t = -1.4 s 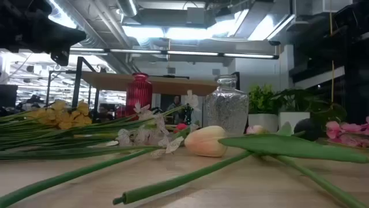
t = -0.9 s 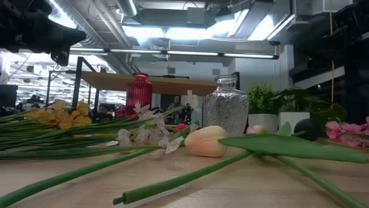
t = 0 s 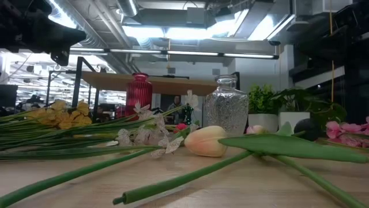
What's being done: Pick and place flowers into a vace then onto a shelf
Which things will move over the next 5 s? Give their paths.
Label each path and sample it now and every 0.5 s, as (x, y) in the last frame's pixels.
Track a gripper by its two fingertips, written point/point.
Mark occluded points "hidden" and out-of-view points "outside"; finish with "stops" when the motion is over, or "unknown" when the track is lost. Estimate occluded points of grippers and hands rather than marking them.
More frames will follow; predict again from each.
robot's left gripper: (85, 36)/(84, 36) (85, 36)/(84, 36) (85, 36)/(84, 36) (85, 37)/(85, 37) (85, 37)/(85, 37) (86, 27)/(86, 27) (89, 41)/(89, 41) (83, 47)/(82, 47) (91, 30)/(91, 29) (111, 1)/(110, 0) (108, 3)/(108, 3)
robot's right gripper: (298, 42)/(297, 43) (298, 42)/(297, 43) (298, 42)/(297, 43) (298, 42)/(297, 43) (298, 42)/(297, 43) (298, 38)/(297, 38) (295, 47)/(295, 47) (297, 54)/(297, 54) (300, 21)/(300, 21) (293, 15)/(293, 15) (304, 4)/(304, 4)

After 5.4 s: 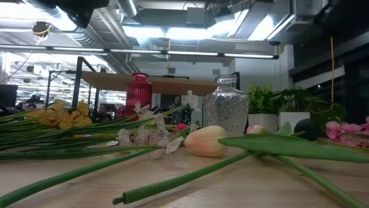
robot's right gripper: (327, 20)/(327, 20) outside outside outside outside outside outside outside outside outside outside

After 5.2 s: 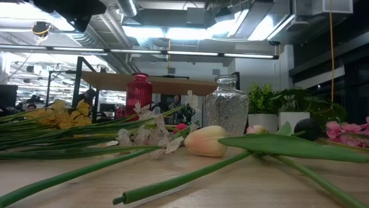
pink flower bunch: (353, 135) (353, 135) (353, 135) (352, 134) (350, 134) (348, 134) (346, 131) (341, 116) (332, 89) (315, 52) (298, 24)
robot's right gripper: outside outside outside outside outside outside outside outside outside outside (345, 25)/(345, 25)

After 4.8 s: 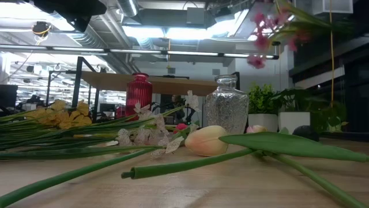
pink flower bunch: (300, 28) (296, 18) (292, 9) (298, 8) (301, 11) (277, 20) (248, 20) (228, 21) (222, 26) (226, 33) (218, 36)
robot's left gripper: (104, 10)/(104, 10) (105, 11)/(105, 10) (110, 13)/(110, 13) (122, 25)/(122, 25) (123, 26)/(123, 26) (123, 27)/(123, 26) stops
robot's right gripper: (358, 27)/(358, 28) (333, 19)/(333, 19) (333, 20)/(333, 20) (318, 2)/(318, 2) outside outside outside outside (212, 10)/(212, 10) (222, 19)/(222, 19) (214, 38)/(214, 38)

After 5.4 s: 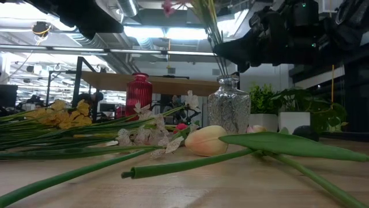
pink flower bunch: (212, 38) (209, 39) (206, 40) (203, 42) stops
robot's left gripper: (122, 29)/(122, 29) (121, 29)/(121, 29) (120, 29)/(120, 29) (117, 27)/(117, 27) (116, 30)/(116, 30) (111, 7)/(111, 7) (89, 21)/(89, 21) (9, 54)/(9, 54) outside outside outside
robot's right gripper: (214, 46)/(213, 48) (216, 46)/(214, 51) (232, 38)/(229, 43) (243, 39)/(242, 40) (246, 26)/(246, 26) (250, 4)/(250, 4) outside outside outside stops

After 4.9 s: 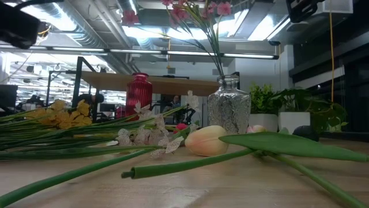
yellow flower bunch: (44, 122) (42, 123) (51, 78) (61, 33) (53, 7) (45, 18) (84, 19) (135, 17) (165, 18) (191, 21) (216, 24)

